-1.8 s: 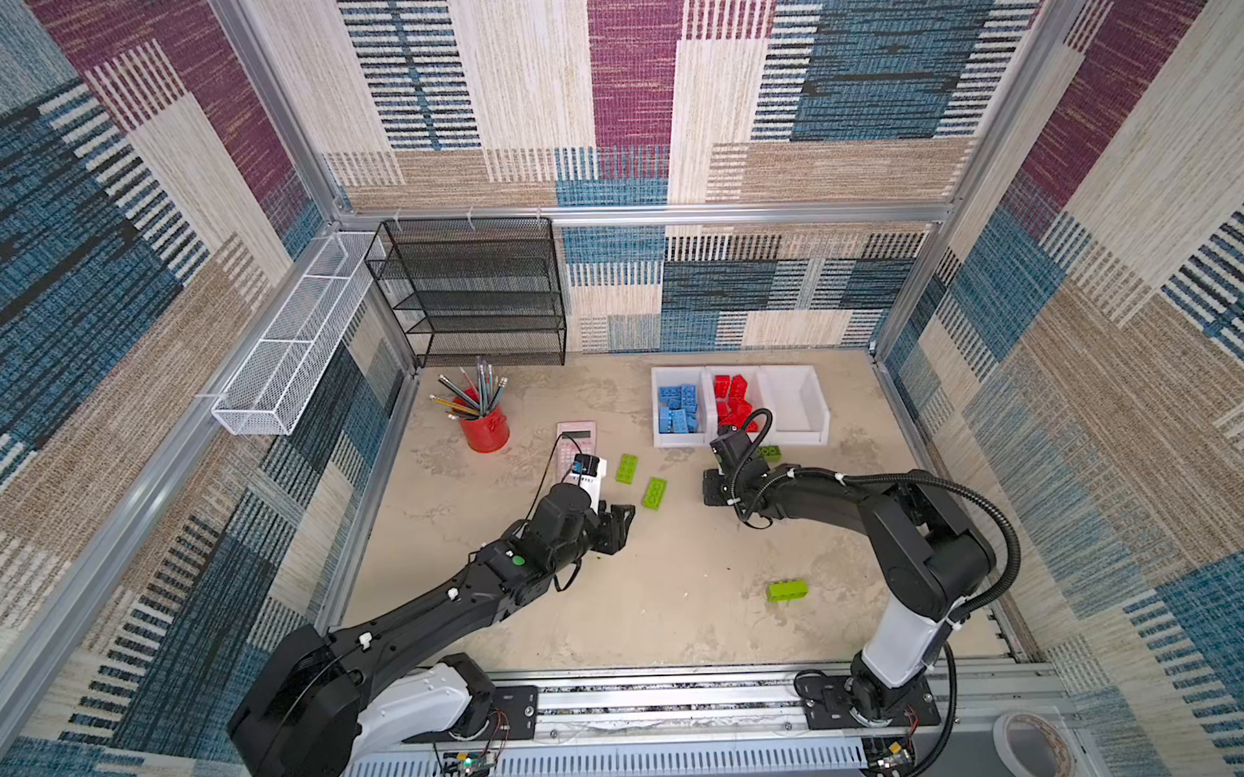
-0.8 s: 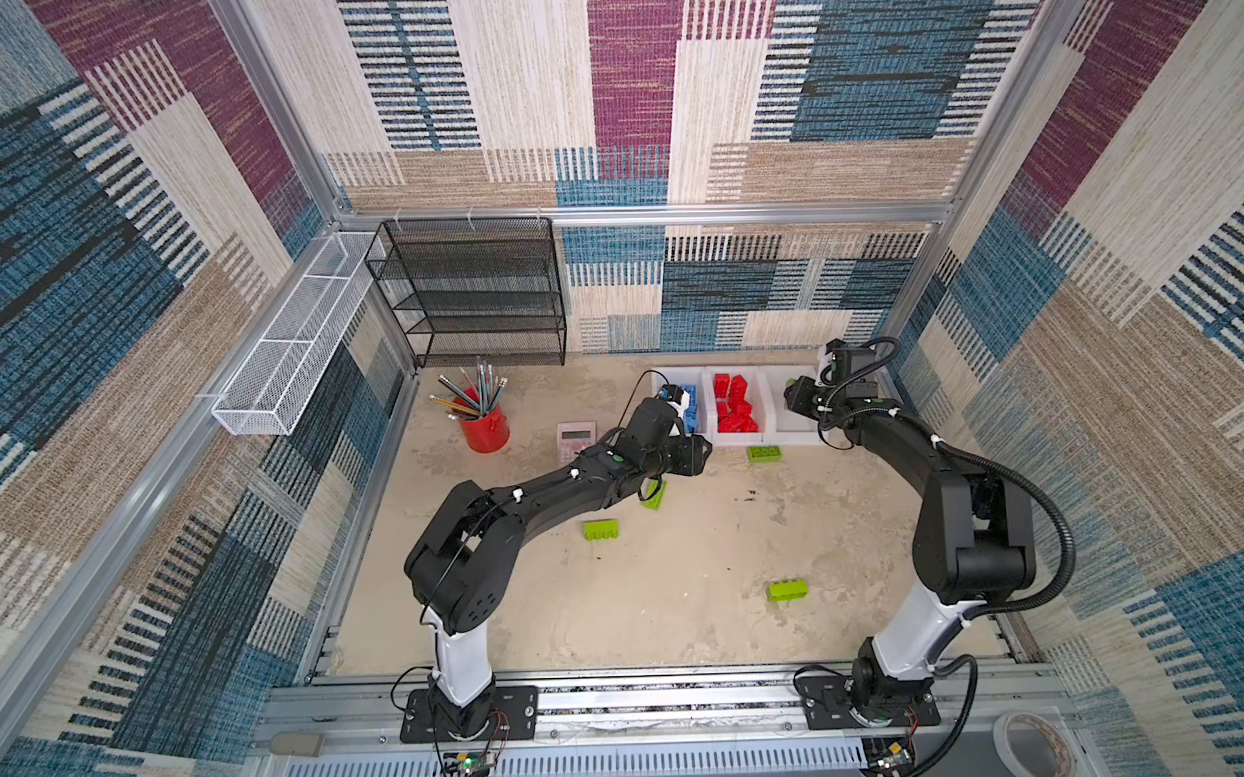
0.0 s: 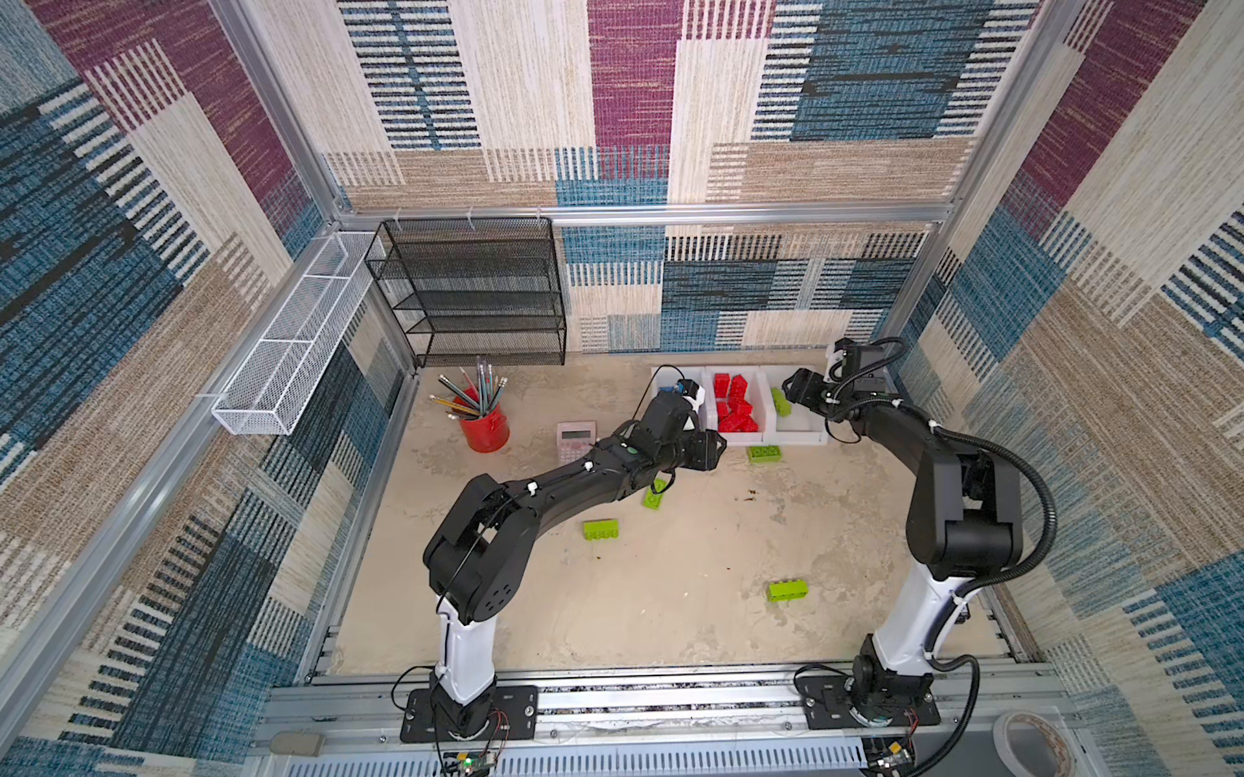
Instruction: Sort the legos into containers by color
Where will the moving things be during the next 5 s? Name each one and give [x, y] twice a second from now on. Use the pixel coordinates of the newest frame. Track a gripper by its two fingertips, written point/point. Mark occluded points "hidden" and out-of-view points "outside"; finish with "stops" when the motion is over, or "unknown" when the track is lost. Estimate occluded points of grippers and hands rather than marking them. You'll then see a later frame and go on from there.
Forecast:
green lego brick: [764, 455] [764, 455] hidden hidden hidden hidden hidden hidden hidden hidden [785, 416]
left gripper: [725, 439]/[715, 468] [705, 472]/[694, 503] [691, 492]/[680, 522] [685, 503]/[676, 532] [688, 503]/[680, 532] [687, 503]/[678, 533] [686, 499]/[676, 530] [697, 482]/[688, 513] [719, 455]/[711, 484] [727, 464]/[713, 491] [723, 491]/[704, 518]
right gripper: [789, 377]/[785, 398] [769, 419]/[774, 444] [759, 437]/[763, 461] [750, 448]/[752, 471] [747, 446]/[749, 470] [752, 444]/[754, 468] [755, 439]/[757, 462] [761, 414]/[762, 437] [776, 385]/[776, 406] [774, 381]/[774, 402] [770, 398]/[771, 420]

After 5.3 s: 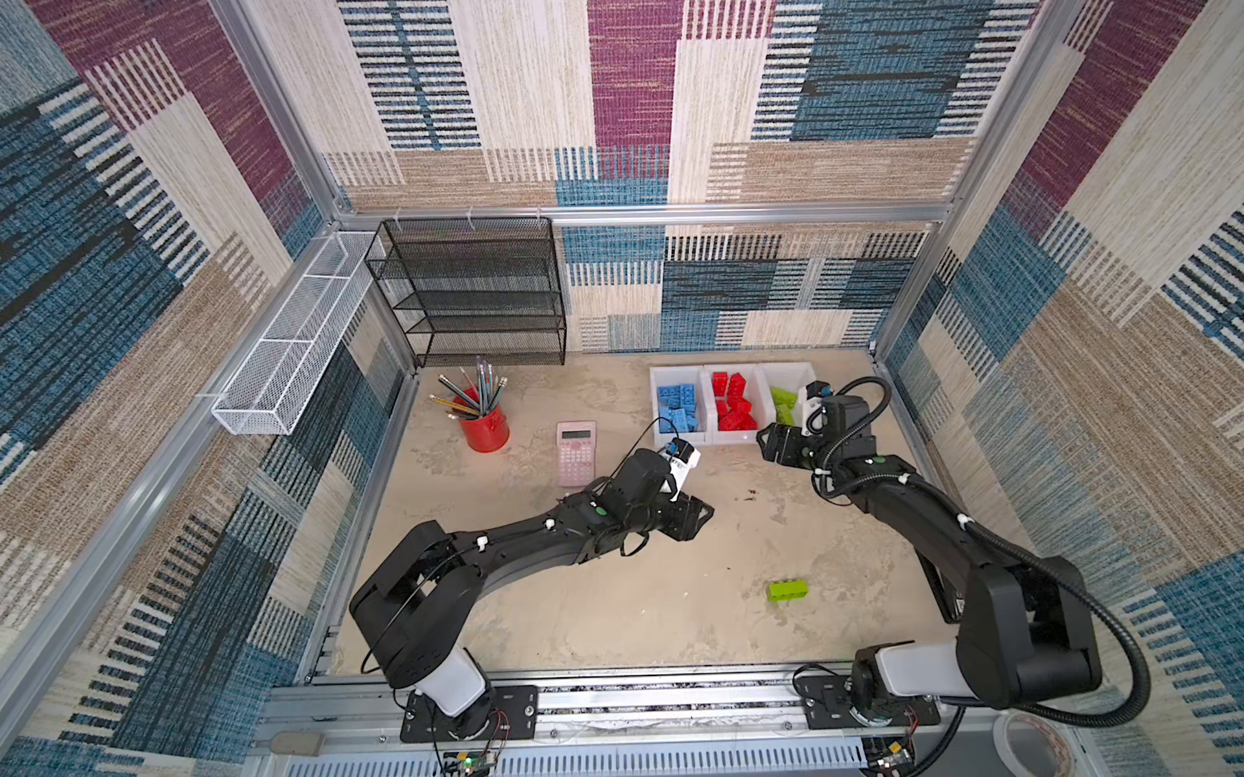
green lego brick: [787, 589] [787, 589] hidden hidden hidden [783, 591] [777, 588] [767, 558] [755, 510] [775, 438] [792, 388]
left gripper: [713, 509]/[694, 538] [692, 544]/[673, 575] [685, 551]/[666, 584] [682, 554]/[664, 585] [680, 554]/[663, 585] [680, 555]/[663, 586] [679, 556]/[662, 587] [673, 551]/[655, 583] [663, 542]/[644, 577] [682, 490]/[667, 525] [695, 460]/[685, 492]
right gripper: [760, 433]/[766, 456] [762, 503]/[766, 528] [755, 542]/[754, 569] [752, 567]/[748, 596] [752, 577]/[748, 606] [754, 559]/[751, 586] [757, 555]/[756, 581] [753, 529]/[754, 555] [745, 486]/[746, 511] [770, 416]/[770, 438] [788, 371]/[795, 390]

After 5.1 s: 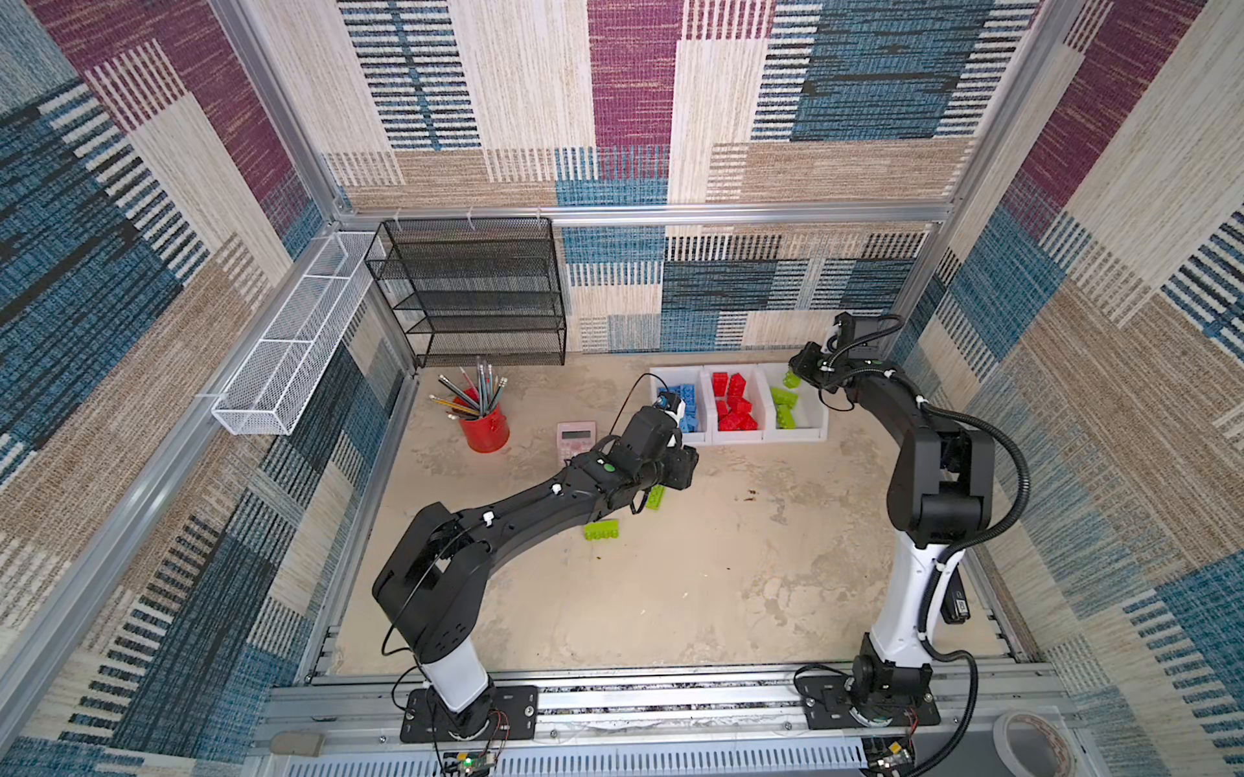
green lego brick: [795, 377] [791, 399] [797, 412] [797, 412] [799, 414] [799, 414] [799, 414] [799, 414] [799, 414] hidden [799, 414]
green lego brick: hidden hidden hidden [626, 468] [626, 468] hidden hidden hidden hidden [723, 390] [782, 381]
left gripper: [698, 455]/[688, 486] [695, 455]/[683, 488] [680, 461]/[667, 498] [626, 494]/[616, 537] [602, 503]/[596, 549] [601, 500]/[595, 548] [601, 500]/[595, 548] [604, 499]/[598, 545] [617, 484]/[612, 529] [662, 457]/[655, 496] [707, 444]/[697, 476]
right gripper: [791, 361]/[801, 379] [782, 369]/[793, 388] [758, 365]/[766, 385] [676, 417]/[684, 443] [626, 439]/[629, 464] [610, 448]/[615, 474] [610, 455]/[616, 483] [621, 458]/[627, 484] [644, 438]/[650, 463] [719, 394]/[723, 417] [775, 384]/[779, 405]

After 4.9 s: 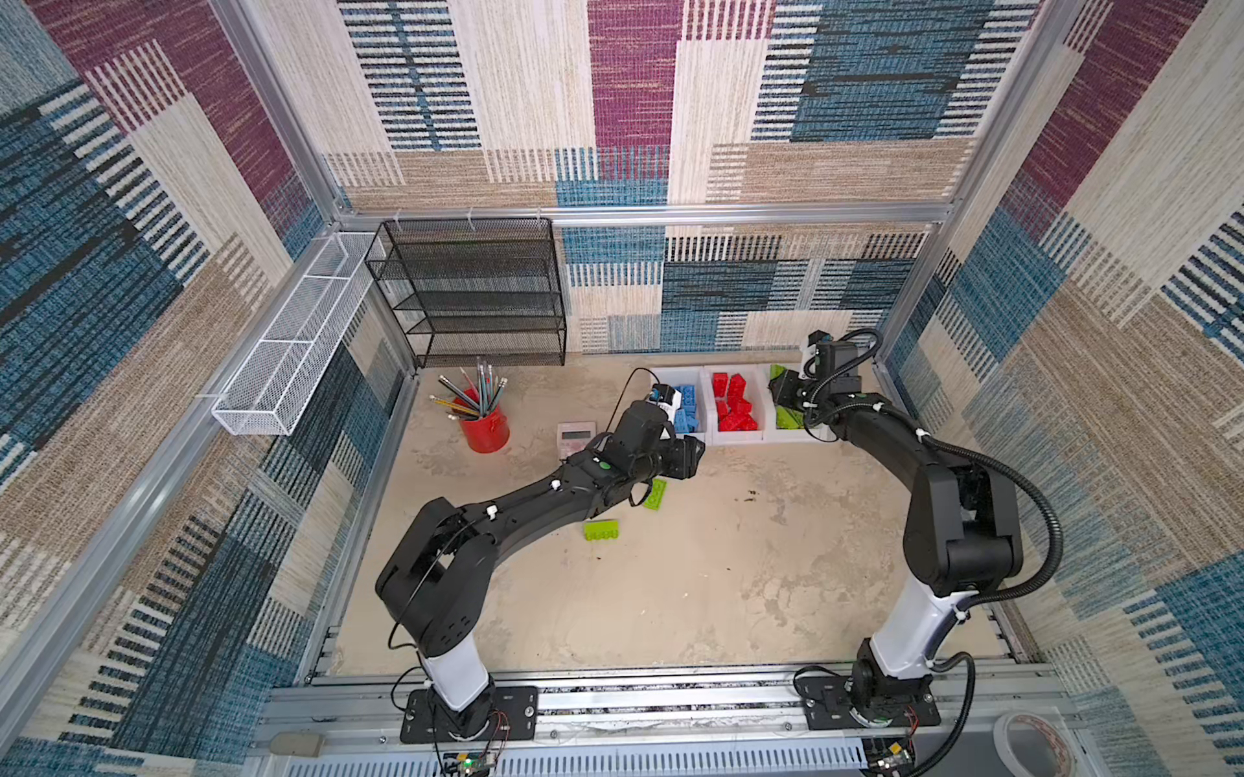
green lego brick: [655, 493] [655, 493] [655, 493] hidden hidden hidden hidden hidden [673, 458] [741, 398] [783, 381]
left gripper: [704, 443]/[694, 476] [716, 447]/[707, 476] [708, 449]/[698, 481] [673, 468]/[664, 505] [635, 489]/[628, 531] [597, 511]/[593, 557] [608, 502]/[603, 546] [619, 493]/[614, 535] [630, 484]/[624, 524] [686, 449]/[678, 486] [717, 441]/[707, 472]
right gripper: [772, 383]/[776, 404] [784, 386]/[788, 406] [782, 381]/[789, 402] [738, 411]/[747, 434] [689, 449]/[696, 473] [640, 488]/[645, 513] [648, 476]/[654, 501] [656, 464]/[663, 490] [665, 453]/[673, 478] [737, 396]/[743, 420] [776, 381]/[783, 400]

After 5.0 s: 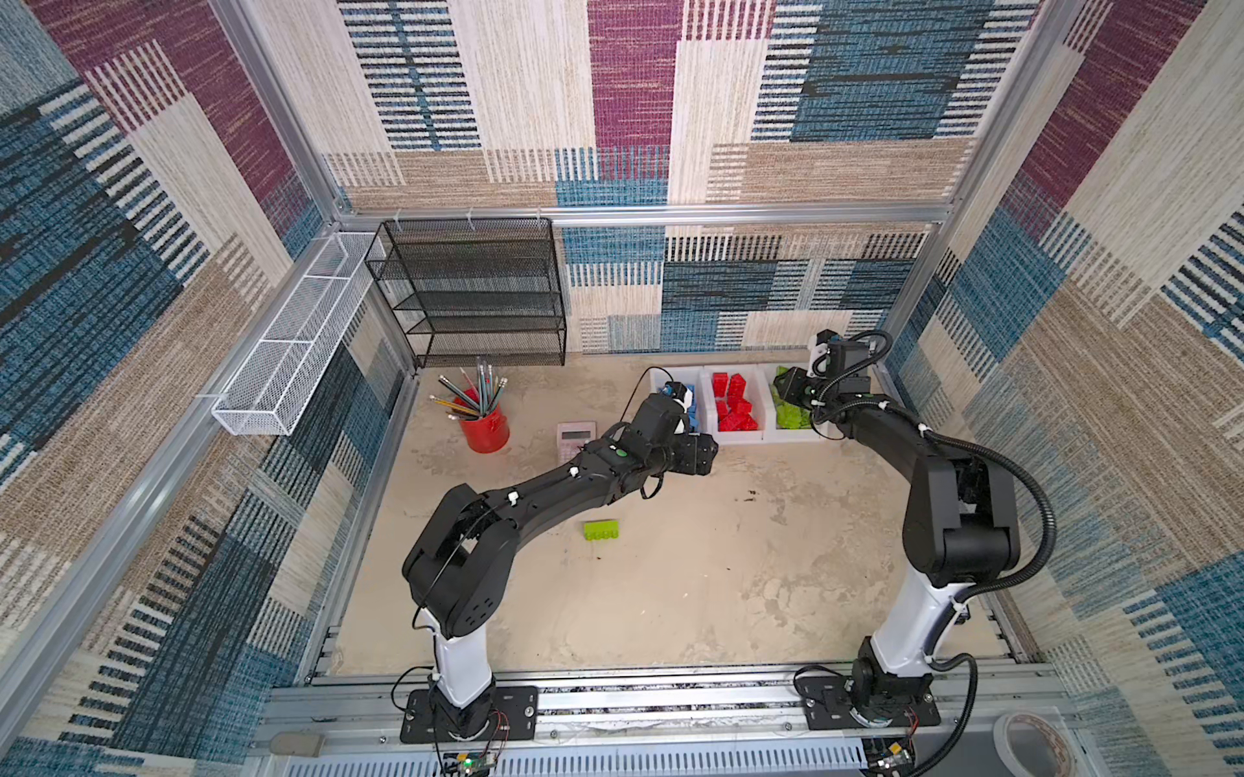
green lego brick: [601, 528] [601, 528] [601, 528] [601, 528] [601, 528] [601, 528] [600, 528] [600, 528] [612, 523] [660, 477] [732, 399]
left gripper: [717, 441]/[707, 472] [719, 445]/[711, 474] [707, 445]/[698, 478] [643, 478]/[636, 519] [587, 505]/[583, 555] [577, 509]/[575, 559] [576, 507]/[574, 559] [578, 509]/[576, 559] [579, 507]/[579, 556] [617, 484]/[615, 528] [686, 440]/[682, 474]
right gripper: [776, 381]/[783, 400] [783, 375]/[789, 394] [768, 375]/[776, 394] [669, 414]/[682, 439] [612, 479]/[628, 503] [592, 518]/[610, 541] [589, 529]/[607, 550] [594, 530]/[612, 550] [606, 527]/[624, 548] [653, 483]/[669, 504] [724, 405]/[738, 427]

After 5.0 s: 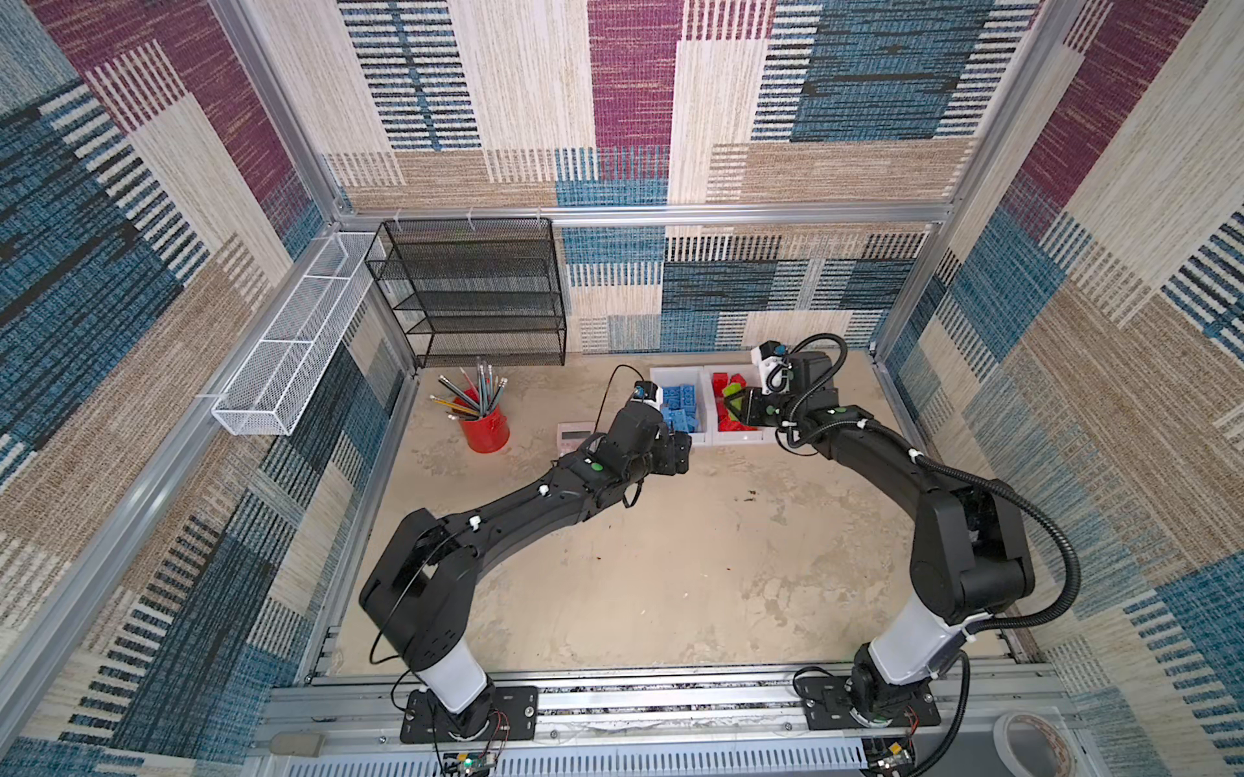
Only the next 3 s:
green lego brick: [737, 394] [781, 369] [793, 371] [792, 382] stops
left gripper: [690, 437]/[686, 470] [719, 418]/[715, 451] [725, 418]/[721, 451] [686, 416]/[682, 452] [602, 438]/[603, 478] [535, 474]/[536, 510] [531, 474]/[531, 509]
right gripper: [729, 400]/[743, 422] [768, 371]/[777, 388] [783, 375]/[791, 392] [783, 382]/[791, 402] [791, 423]/[793, 451] [798, 453]/[796, 491] [791, 455]/[789, 495]

